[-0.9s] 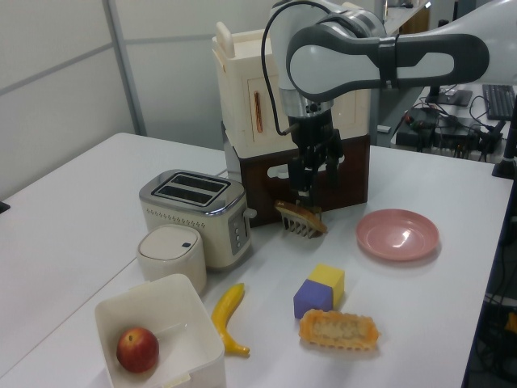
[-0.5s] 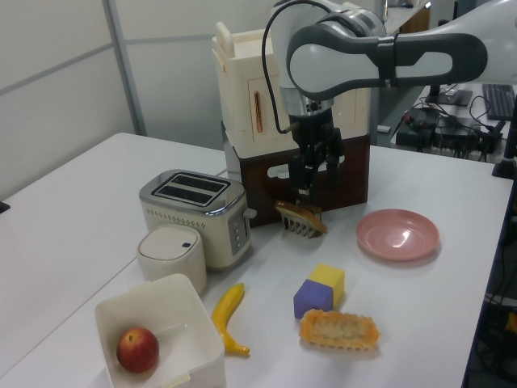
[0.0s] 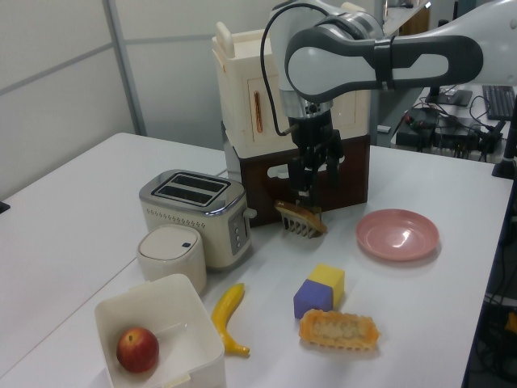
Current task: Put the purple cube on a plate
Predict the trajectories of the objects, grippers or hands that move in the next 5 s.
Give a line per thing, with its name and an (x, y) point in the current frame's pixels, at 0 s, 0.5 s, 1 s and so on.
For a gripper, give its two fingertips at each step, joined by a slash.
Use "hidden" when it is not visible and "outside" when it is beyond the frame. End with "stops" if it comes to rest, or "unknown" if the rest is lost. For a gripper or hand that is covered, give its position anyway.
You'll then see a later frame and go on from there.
purple cube: (313, 301) (313, 301) (313, 301) (313, 301) (313, 301) (313, 301) (313, 301) (313, 301) (309, 306) (301, 316) (298, 314)
gripper: (333, 184)/(310, 205) (333, 183)/(311, 204) (334, 188)/(314, 208) (332, 226)/(314, 249) (319, 264)/(302, 291) (316, 276)/(299, 303) (315, 278)/(298, 305) (310, 284)/(293, 313) (310, 289)/(292, 318) (295, 303)/(275, 334) (300, 289)/(283, 320)

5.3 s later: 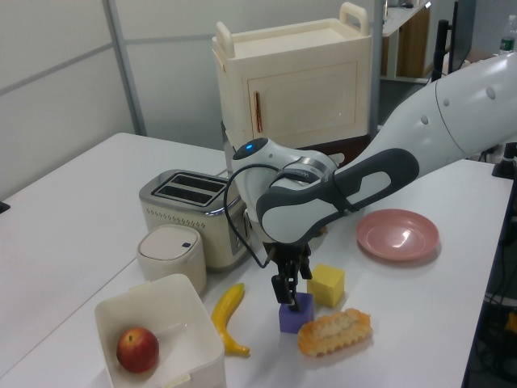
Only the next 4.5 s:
purple cube: (296, 313) (296, 313) (296, 313) (288, 283) (331, 216) (378, 206) (389, 220) (389, 227) stops
gripper: (307, 280)/(295, 309) (305, 286)/(296, 317) (299, 301)/(291, 331) (289, 281)/(281, 301) (332, 208)/(322, 221) (388, 204)/(382, 215) (392, 207)/(383, 224) (369, 186)/(357, 205) (325, 180)/(303, 201) unknown

